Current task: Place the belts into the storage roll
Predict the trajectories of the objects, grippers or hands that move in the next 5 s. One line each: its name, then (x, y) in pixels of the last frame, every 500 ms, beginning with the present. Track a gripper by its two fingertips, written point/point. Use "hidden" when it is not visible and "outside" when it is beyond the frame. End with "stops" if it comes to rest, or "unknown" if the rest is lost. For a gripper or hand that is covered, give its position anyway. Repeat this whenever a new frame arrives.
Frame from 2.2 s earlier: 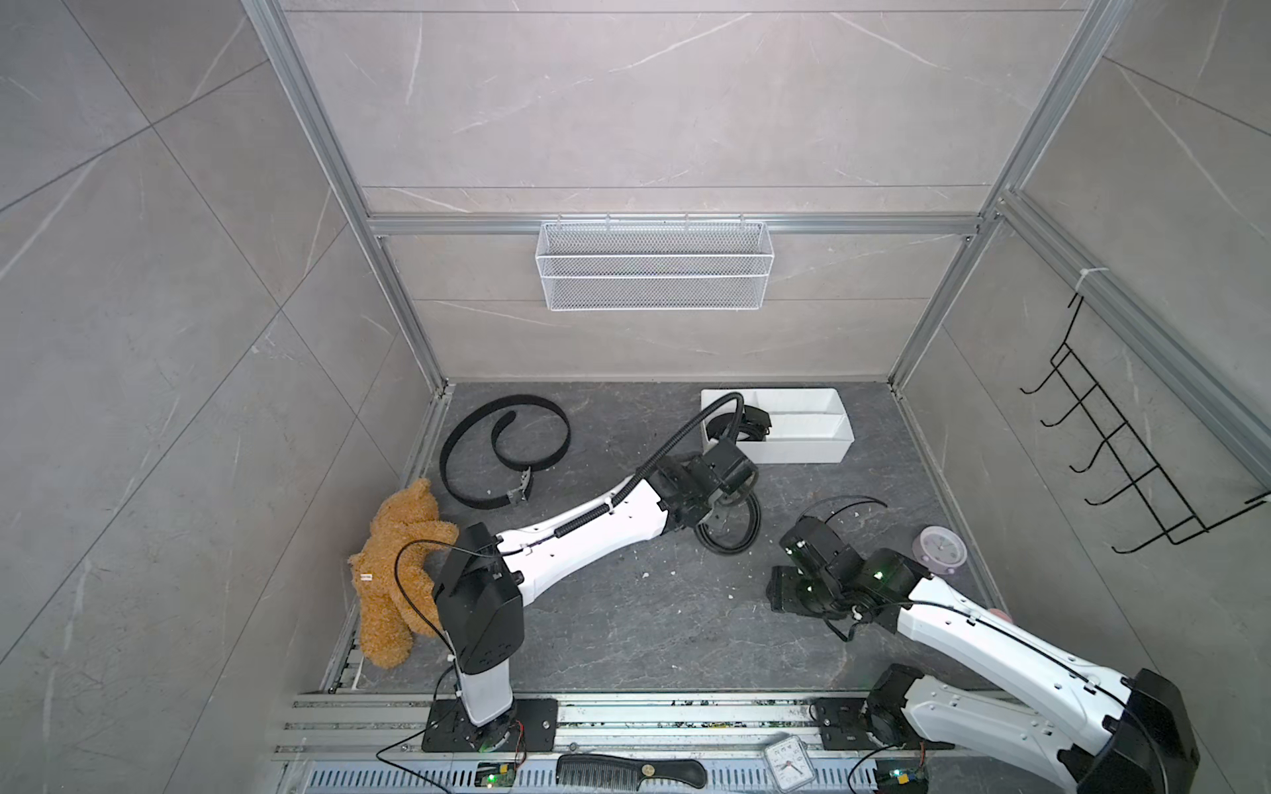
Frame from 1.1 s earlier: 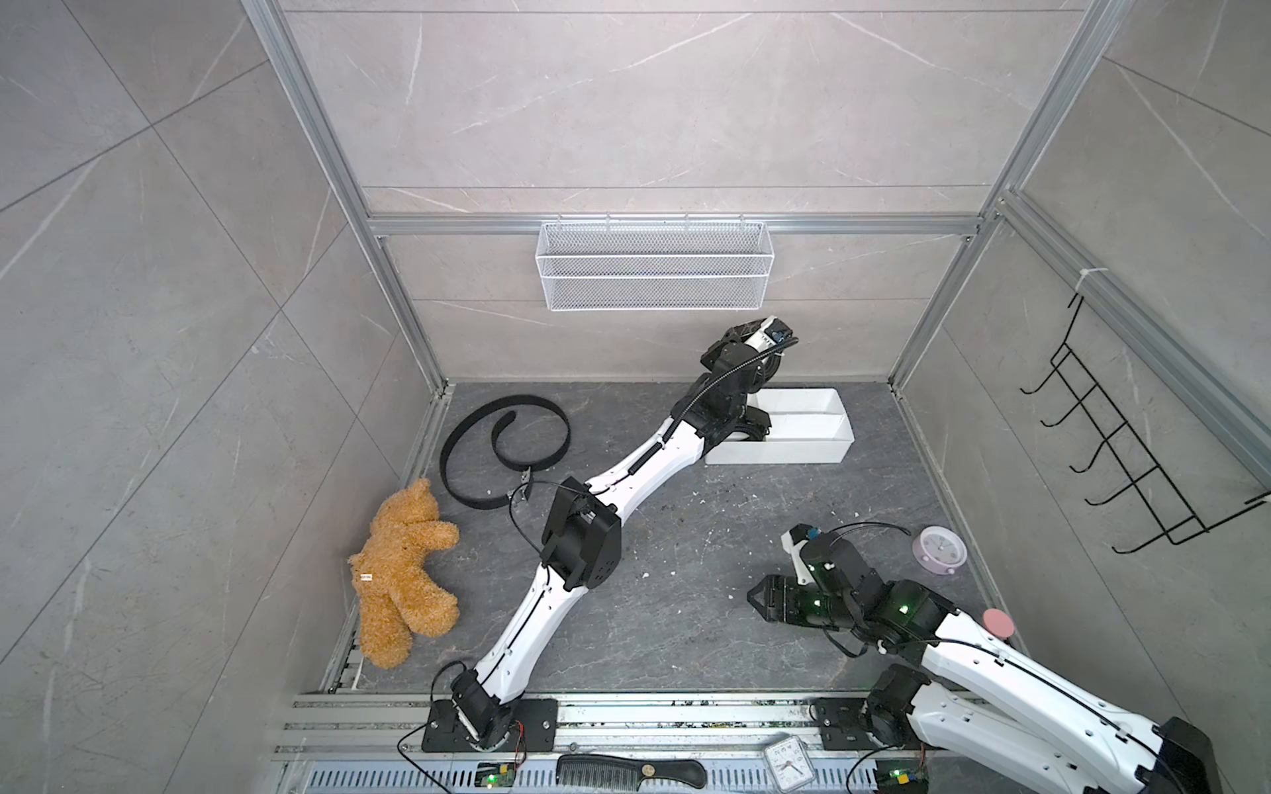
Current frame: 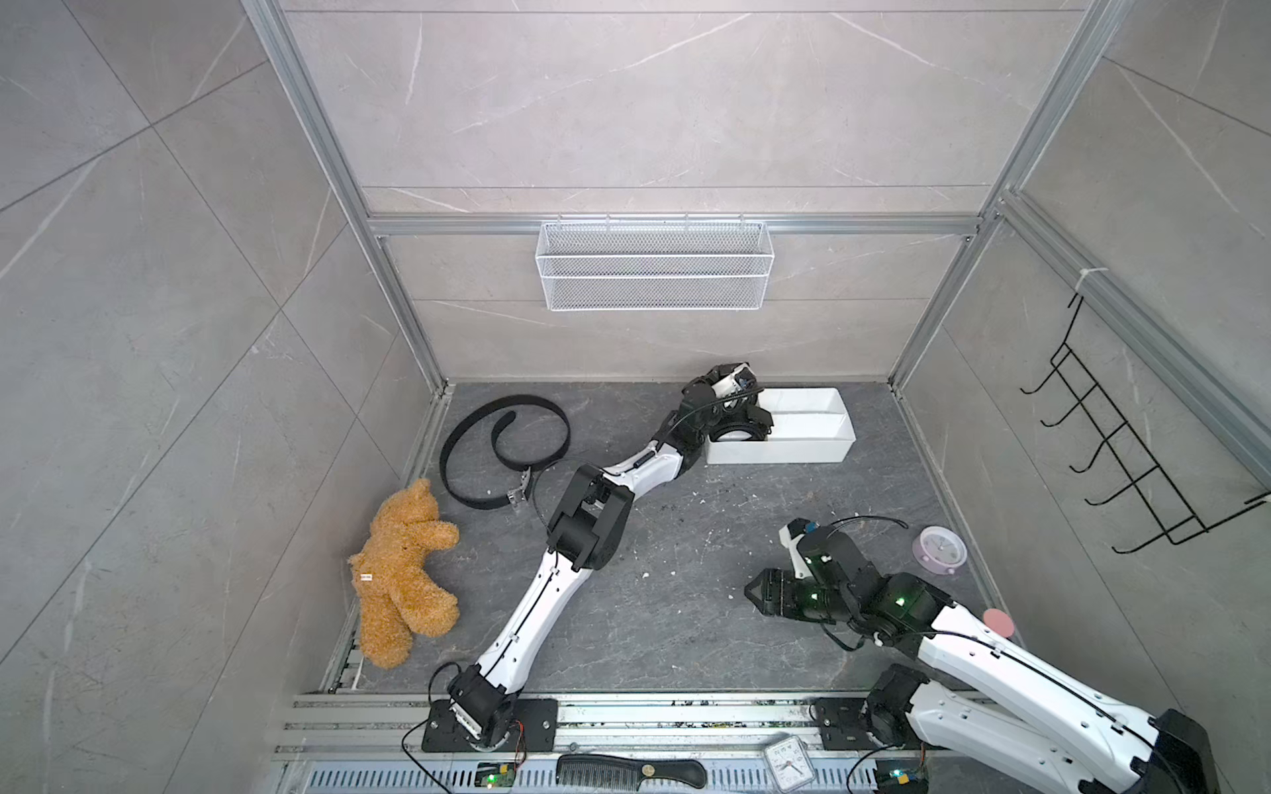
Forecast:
left gripper: (751, 383)/(757, 393) (755, 397)/(761, 407) (757, 399)/(761, 409) (755, 400)/(760, 413) (749, 383)/(757, 401) (715, 381)/(727, 401) (633, 439)/(649, 455) (622, 445)/(640, 460) (593, 451)/(609, 465) (552, 466)/(569, 474) (520, 481)/(538, 484)
right gripper: (749, 586)/(757, 605) (749, 586)/(757, 605) (749, 586)/(757, 605) (748, 583)/(756, 603) (745, 572)/(753, 592) (731, 520)/(737, 540) (707, 478)/(711, 498) (694, 437)/(698, 457) (690, 449)/(695, 469) (699, 490)/(705, 510) (708, 519)/(714, 539)

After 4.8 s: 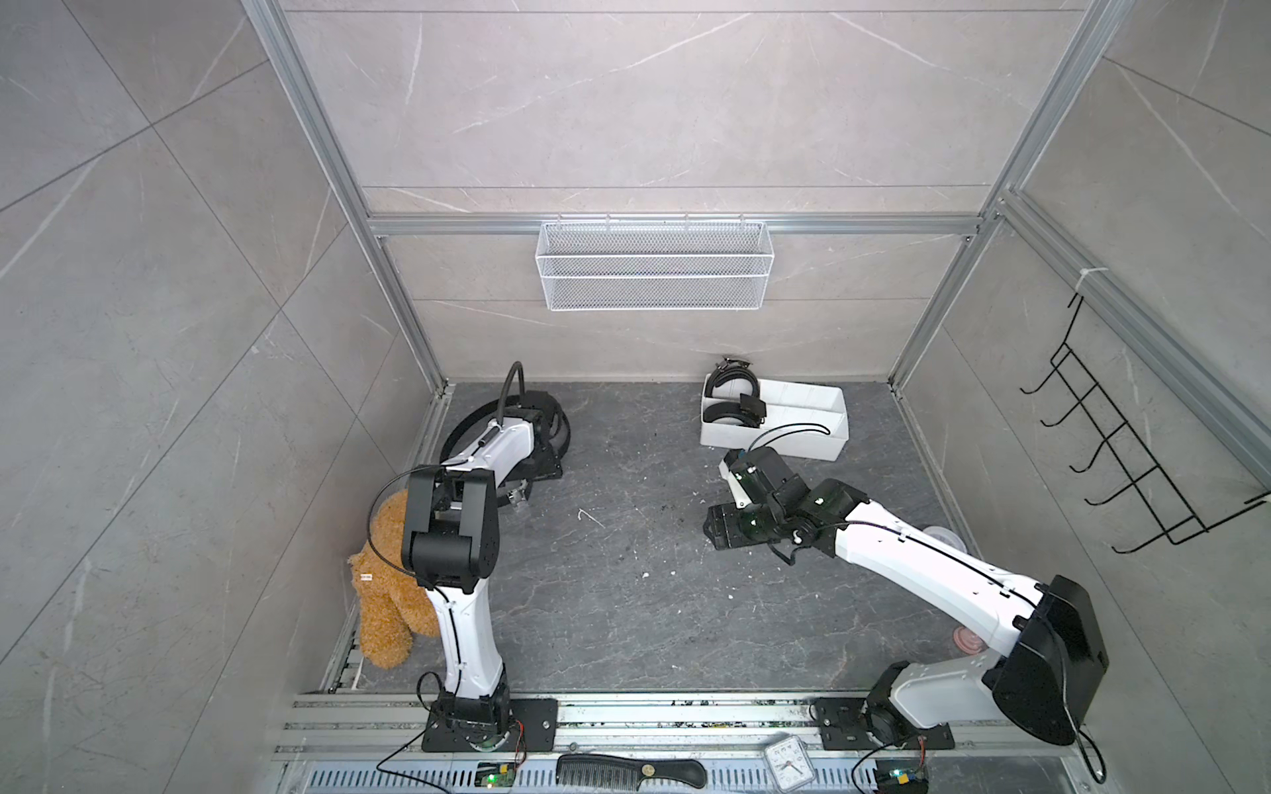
long black belt with silver buckle: (504, 451) (506, 452) (508, 455) (520, 462) (554, 480) (608, 500) (619, 513) (616, 507) (619, 517) (641, 533) (678, 558)
left gripper: (524, 476)/(542, 480) (512, 490)/(530, 493) (514, 496)/(526, 496) (545, 516)/(557, 514) (621, 543)/(633, 541) (711, 553)/(727, 548) (654, 480)/(673, 479) (599, 469)/(618, 471) (611, 473)/(628, 472) (628, 485)/(641, 482) (645, 526)/(657, 521)
right gripper: (707, 520)/(713, 540) (711, 518)/(716, 538) (713, 520)/(719, 540) (721, 523)/(727, 543) (743, 536)/(749, 556) (780, 559)/(784, 579) (728, 569)/(733, 588) (686, 572)/(694, 584) (694, 581)/(702, 591) (742, 584)/(751, 592) (803, 558)/(813, 565)

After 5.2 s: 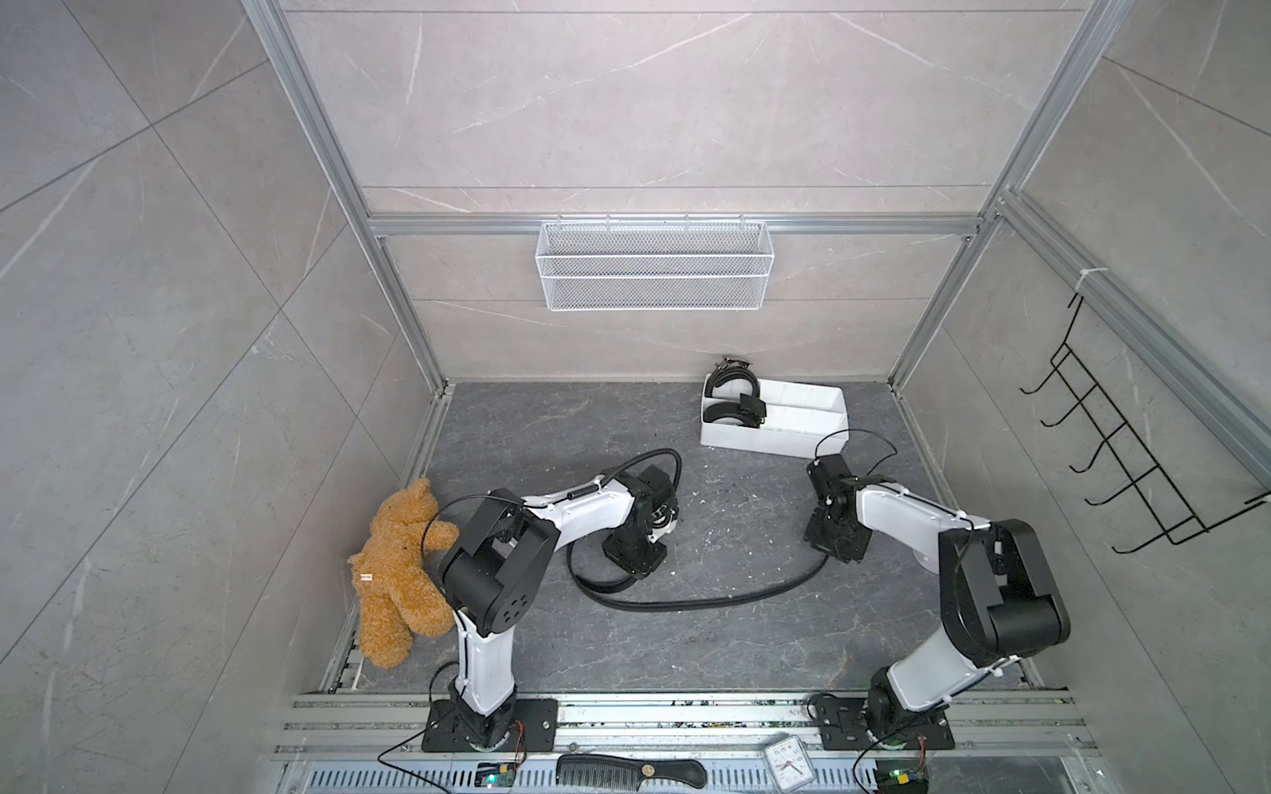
long black belt with silver buckle: (691, 568) (688, 571) (686, 575) (701, 580) (716, 570) (722, 573) (725, 579) (723, 581) stops
left gripper: (651, 544)/(663, 538) (652, 544)/(664, 538) (653, 544)/(665, 538) (669, 566)/(681, 560) (683, 588)/(695, 582) (695, 605)/(707, 599) (708, 622)/(720, 615) (712, 626)/(724, 618) (709, 620)/(721, 612) (708, 613)/(722, 605) (707, 605)/(723, 597)
right gripper: (822, 546)/(832, 552) (781, 577)/(791, 586) (739, 607)/(749, 620) (769, 597)/(779, 608) (807, 557)/(817, 565) (811, 541)/(821, 553) (808, 532)/(818, 549) (793, 540)/(804, 556) (771, 560)/(784, 571) stops

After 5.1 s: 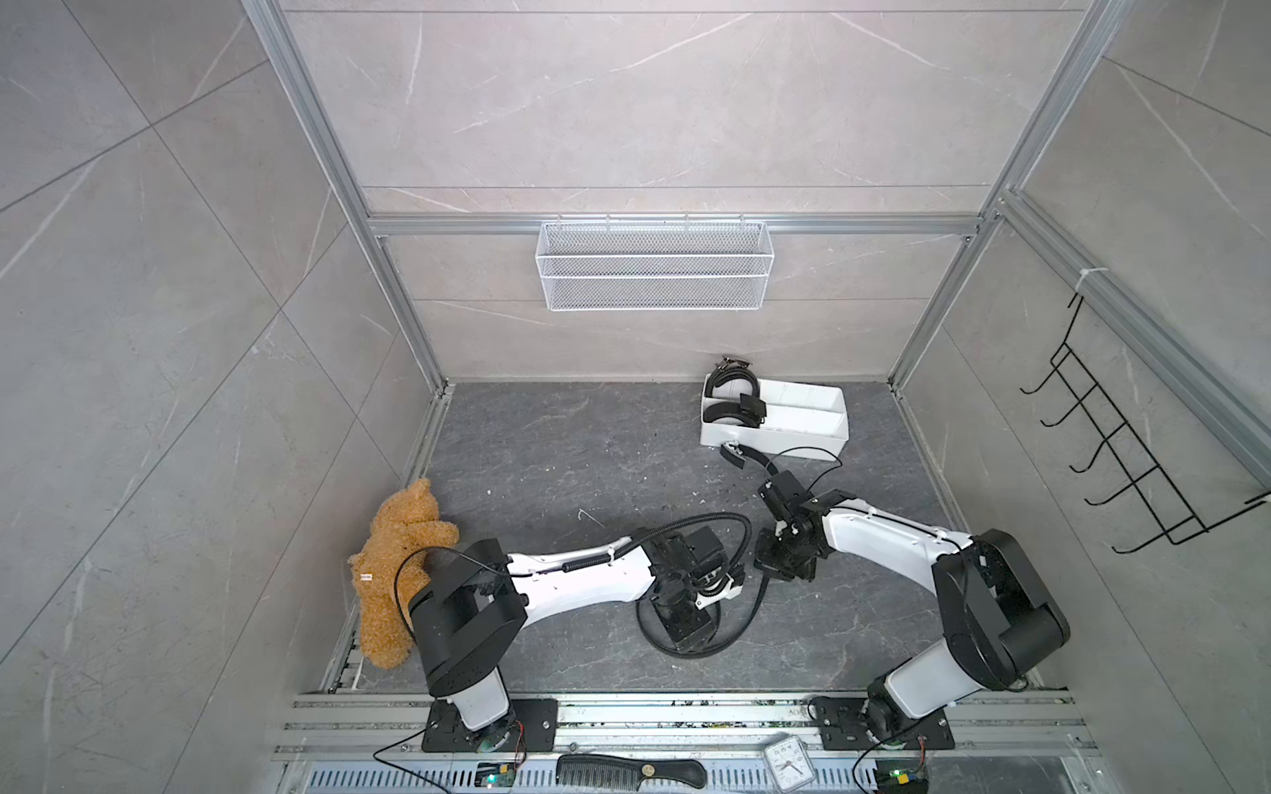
long black belt with silver buckle: (715, 576) (715, 575) (711, 573) (693, 579) (690, 582) (688, 575) (691, 571) stops
left gripper: (707, 603)/(723, 595) (743, 596)/(756, 585) (744, 596)/(756, 586) (722, 618)/(733, 608) (740, 636)/(752, 628) (751, 634)/(763, 625) (751, 617)/(766, 605) (751, 601)/(769, 584) (699, 540)/(720, 520) (698, 513)/(715, 501) (700, 502)/(713, 496)
right gripper: (763, 562)/(775, 568) (769, 561)/(781, 567) (759, 554)/(771, 560) (699, 537)/(711, 541) (628, 526)/(640, 529) (616, 526)/(630, 528) (665, 495)/(683, 500) (714, 465)/(735, 472) (754, 516)/(773, 525) (728, 567)/(746, 577) (712, 596)/(725, 607)

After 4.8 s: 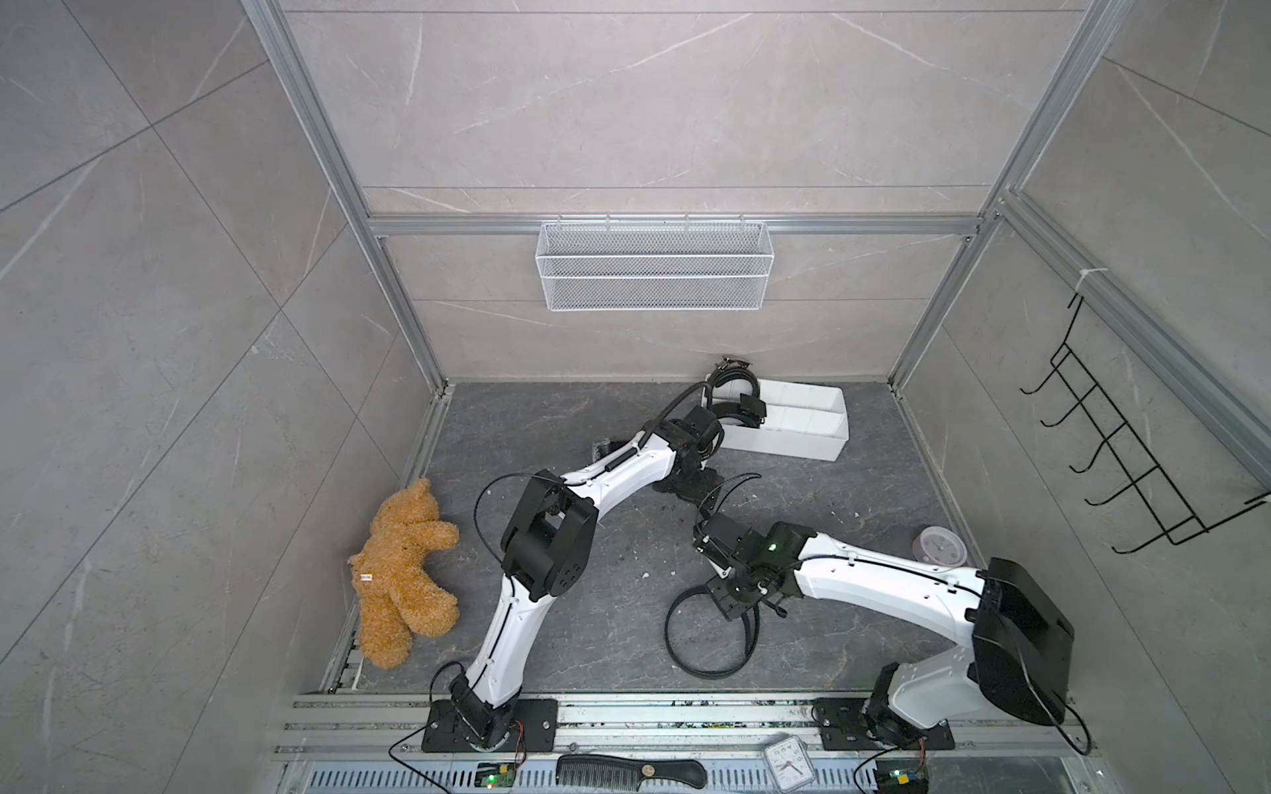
long black belt with silver buckle: (695, 566) (693, 562) (687, 550) (681, 538) (678, 534) (677, 545) (644, 540) (637, 540) (628, 531) (634, 535) (596, 532)
left gripper: (697, 498)/(713, 490) (691, 508)/(703, 502) (660, 517)/(672, 513) (630, 527)/(642, 524) (620, 547)/(632, 544) (640, 580)/(650, 574) (622, 581)/(632, 575) (609, 575)/(619, 569) (647, 563)/(656, 558) (666, 563)/(678, 555) (647, 531)/(663, 519)
right gripper: (715, 594)/(731, 605) (717, 593)/(729, 602) (734, 578)/(746, 585) (751, 564)/(763, 569) (761, 549)/(773, 553) (754, 536)/(766, 540) (731, 514)/(743, 518) (715, 500)/(727, 504) (680, 473)/(692, 477) (658, 464)/(669, 468) (649, 468)/(660, 472)

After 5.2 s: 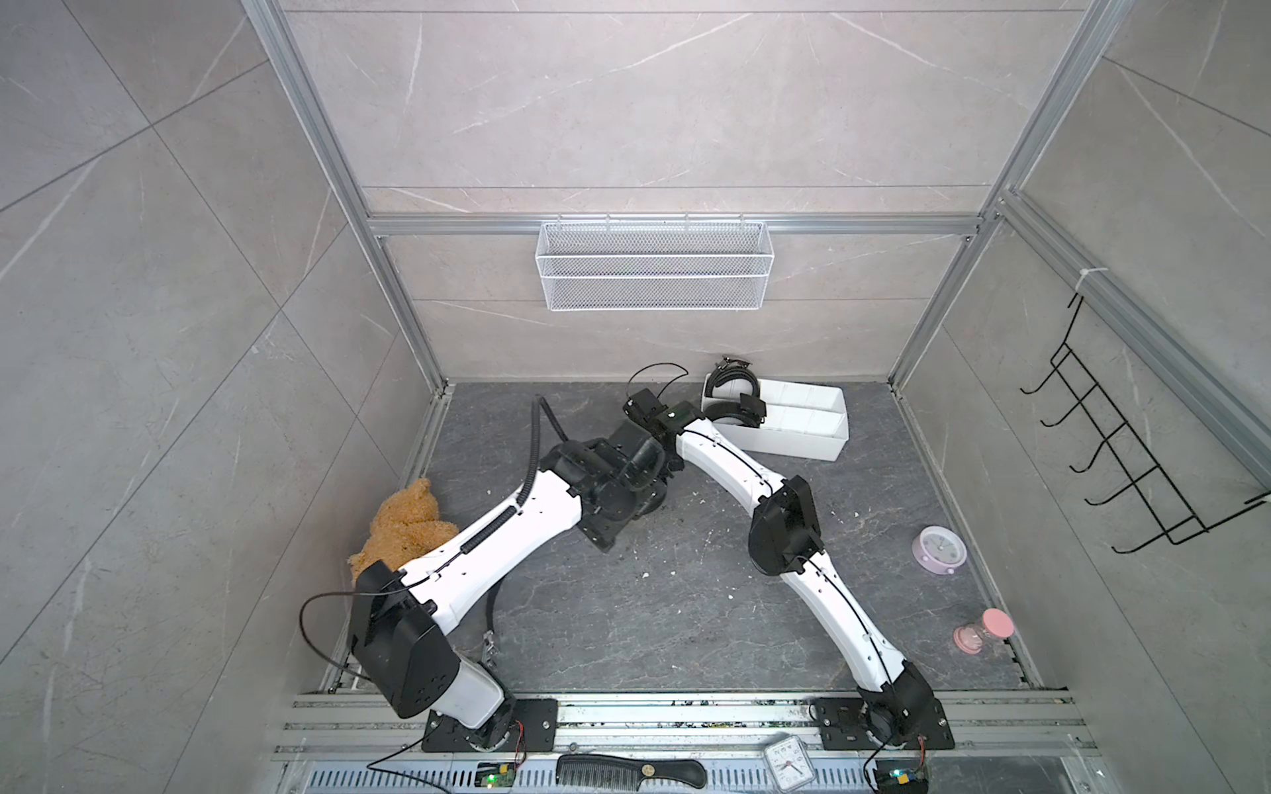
long black belt with silver buckle: (570, 528) (566, 522) (566, 522) (574, 521) (581, 515) (583, 510) (585, 507) (598, 513) (644, 517) (663, 517) (659, 528)
left gripper: (633, 510)/(651, 496) (586, 466)/(606, 461) (592, 470)/(611, 465) (600, 474)/(612, 470) (602, 474)/(612, 470) (601, 472)/(611, 467) (600, 468)/(610, 463) (598, 472)/(608, 466) (595, 492)/(605, 487) (596, 516)/(606, 513) (596, 532)/(606, 528)
right gripper: (645, 470)/(657, 474) (641, 472)/(653, 476) (641, 474)/(653, 478) (640, 478)/(655, 482) (645, 477)/(658, 489) (620, 493)/(631, 510) (570, 525)/(583, 540) (585, 552)/(597, 560) (659, 554)/(671, 559) (692, 537)/(706, 542) (693, 530)/(711, 536)

